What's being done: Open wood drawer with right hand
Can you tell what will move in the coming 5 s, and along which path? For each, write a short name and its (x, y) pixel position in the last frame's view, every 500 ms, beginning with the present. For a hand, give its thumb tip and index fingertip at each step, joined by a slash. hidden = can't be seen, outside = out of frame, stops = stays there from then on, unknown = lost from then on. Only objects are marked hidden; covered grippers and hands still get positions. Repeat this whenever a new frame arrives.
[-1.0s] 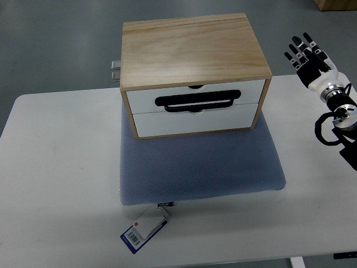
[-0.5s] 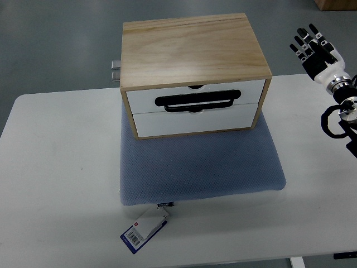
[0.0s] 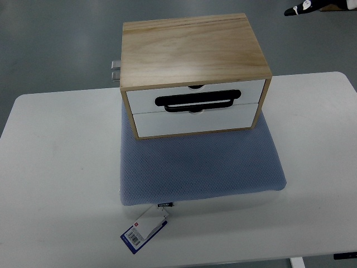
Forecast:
white-front wooden drawer with black handle: (196, 97) (196, 97) (196, 97) (196, 97) (196, 97) (196, 97) (196, 98) (197, 102) (200, 111) (201, 114) (201, 114)
black and white robot hand: (286, 13)/(296, 0) (263, 51)/(256, 33) (241, 88)/(217, 65) (219, 125)/(178, 98) (218, 127)/(188, 97) (212, 131)/(189, 97) (217, 134)/(194, 102) (226, 141)/(200, 113) (235, 157)/(204, 130) (239, 165)/(204, 140) (240, 151)/(202, 126)

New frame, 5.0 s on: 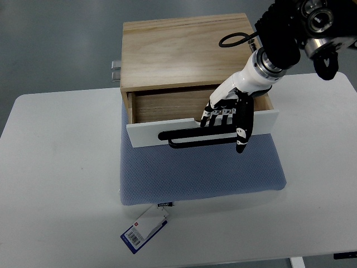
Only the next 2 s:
black and white robot hand: (240, 151)/(202, 126) outside outside (313, 12)/(301, 5) (310, 39)/(305, 23)

